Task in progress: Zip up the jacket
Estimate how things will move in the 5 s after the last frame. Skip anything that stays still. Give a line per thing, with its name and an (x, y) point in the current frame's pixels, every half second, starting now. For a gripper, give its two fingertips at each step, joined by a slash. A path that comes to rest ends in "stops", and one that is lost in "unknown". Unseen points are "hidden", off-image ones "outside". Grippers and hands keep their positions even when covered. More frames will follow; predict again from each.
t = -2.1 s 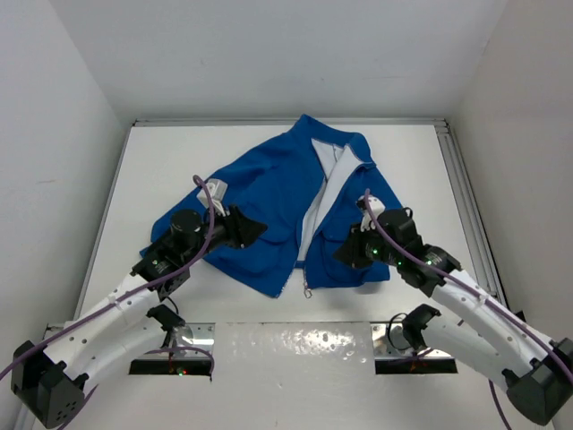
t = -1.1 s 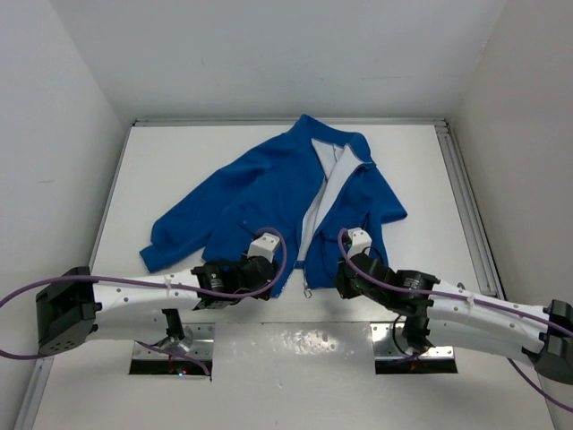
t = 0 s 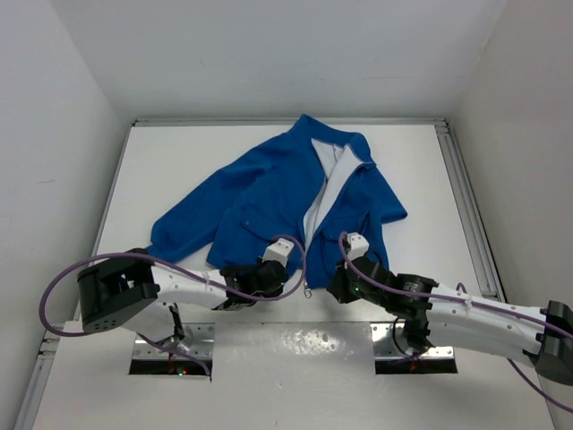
robot's left gripper: (278, 280)/(278, 280) (285, 260)/(285, 260) (276, 256)/(276, 256) (275, 256)/(275, 256) (278, 262)/(278, 262) (277, 261)/(281, 262) (279, 262)/(284, 264) (279, 262)/(287, 265) (285, 262)/(285, 262) stops
robot's right gripper: (327, 287)/(327, 287) (307, 277)/(316, 275) (284, 255)/(294, 256) (285, 259)/(291, 262) (282, 258)/(283, 258) (292, 247)/(292, 247) (283, 259)/(283, 259) (281, 260)/(281, 260) (281, 258)/(281, 258) stops

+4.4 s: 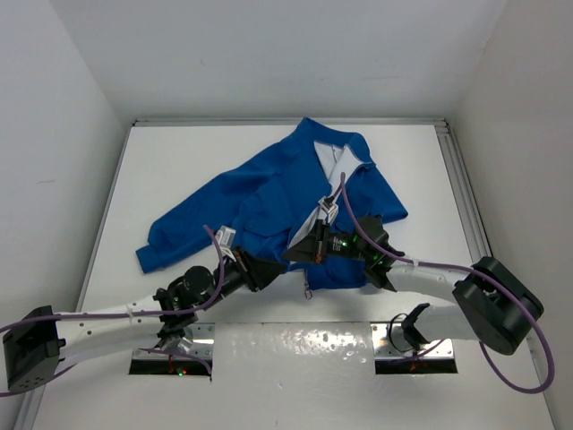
robot's left gripper: (282, 260)/(284, 261) (282, 261)/(284, 261) (281, 259)/(281, 259) (270, 241)/(270, 241) (272, 240)/(272, 240) (269, 243)/(269, 243) (269, 244)/(269, 244) (269, 245)/(269, 245) (267, 245)/(267, 245) (272, 252)/(272, 252) (281, 249)/(281, 249)
robot's right gripper: (282, 256)/(282, 256) (282, 256)/(282, 256) (283, 255)/(287, 256) (314, 270)/(314, 270) (316, 283)/(327, 281) (309, 282)/(320, 278) (313, 281)/(323, 277) (310, 281)/(320, 278) (316, 281)/(316, 281) (309, 269)/(309, 269) (302, 254)/(302, 254)

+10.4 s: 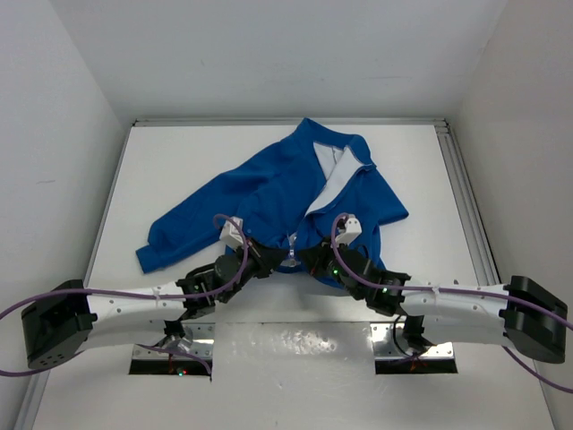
robot's left gripper: (286, 250)/(286, 250) (284, 254)/(284, 254) (283, 259)/(283, 259) (285, 271)/(285, 271) (287, 278)/(287, 278) stops
robot's right gripper: (299, 250)/(299, 250) (295, 249)/(295, 249) (292, 244)/(292, 244) (295, 249)/(302, 248) (302, 282)/(302, 282) (289, 300)/(298, 299) (288, 298)/(297, 298) (287, 296)/(295, 297) (291, 293)/(292, 293) (293, 294)/(293, 294) (290, 285)/(290, 285)

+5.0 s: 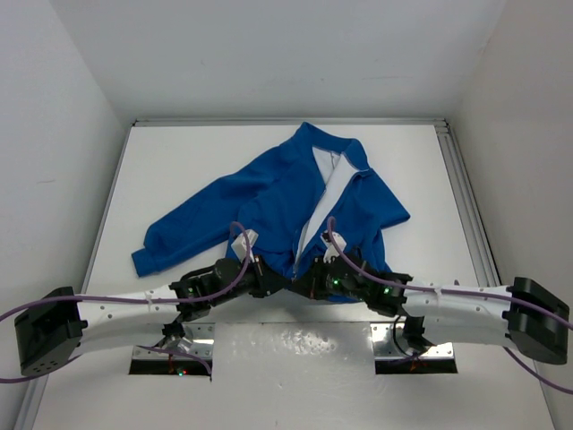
blue zip-up jacket: (284, 219) (284, 219) (283, 218) (280, 220) (273, 225) stops
robot's left gripper: (289, 280)/(289, 280) (286, 282)/(286, 282) (285, 280)/(285, 280) (255, 244)/(255, 244) (215, 251)/(215, 251) (228, 261)/(228, 261) (231, 261)/(231, 261) (230, 261)/(230, 261) (230, 262)/(230, 262) (230, 262)/(230, 262) (220, 242)/(220, 242)
robot's right gripper: (290, 285)/(290, 285) (292, 274)/(292, 274) (306, 228)/(306, 228) (344, 128)/(344, 128) (404, 110)/(404, 110) (312, 207)/(313, 207) (294, 197)/(302, 195) (295, 197)/(305, 194) (295, 192)/(301, 190) (303, 189)/(303, 189) (321, 170)/(321, 170)

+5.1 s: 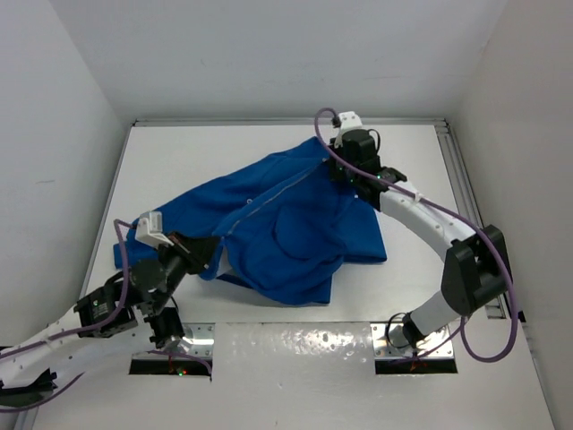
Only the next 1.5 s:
blue zip-up jacket: (269, 223) (274, 230) (286, 232) (288, 231)
robot's left gripper: (217, 234)/(217, 234) (189, 234)/(189, 234) (187, 232)/(205, 225) (179, 216)/(203, 207)
robot's right gripper: (332, 161)/(332, 161) (384, 157)/(384, 157) (393, 156)/(394, 156) (371, 150)/(401, 157)

